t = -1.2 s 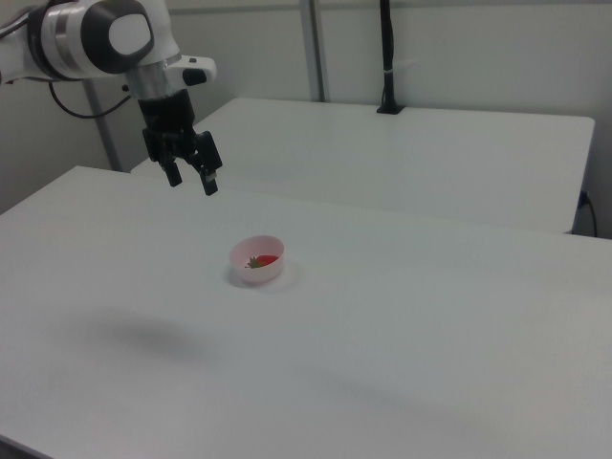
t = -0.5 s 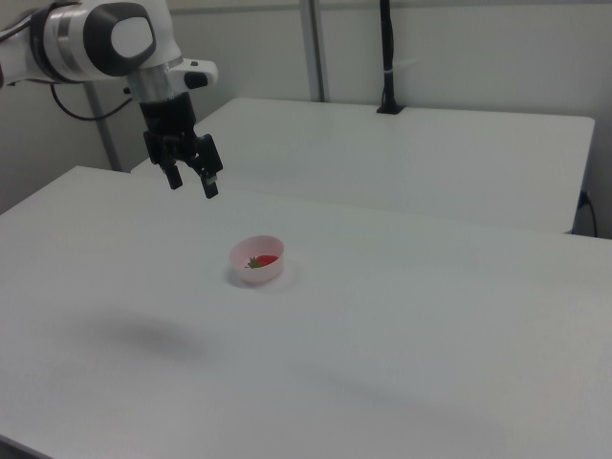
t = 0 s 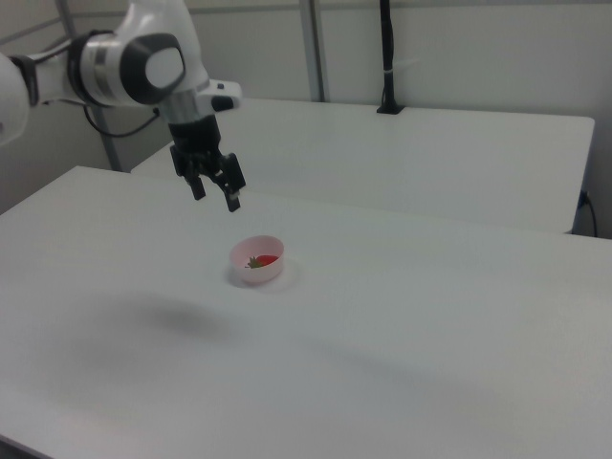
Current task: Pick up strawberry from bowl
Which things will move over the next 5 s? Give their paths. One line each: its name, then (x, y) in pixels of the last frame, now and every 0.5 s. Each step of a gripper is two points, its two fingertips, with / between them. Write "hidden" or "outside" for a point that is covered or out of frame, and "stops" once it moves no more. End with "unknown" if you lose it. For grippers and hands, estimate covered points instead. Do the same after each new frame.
red strawberry with green leaves: (262, 263) (262, 263) (262, 263) (262, 261) (263, 251) (264, 242) (272, 240) (309, 266) (343, 294) (345, 298) (347, 300)
gripper: (234, 209)/(203, 199) (261, 231)/(234, 217) (269, 243)/(247, 227) (269, 255)/(253, 242) (269, 273)/(254, 259) (271, 265)/(261, 256) (267, 243)/(254, 236) (333, 282)/(316, 278) (359, 299)/(337, 294) (349, 261)/(311, 255) (228, 196)/(197, 190)

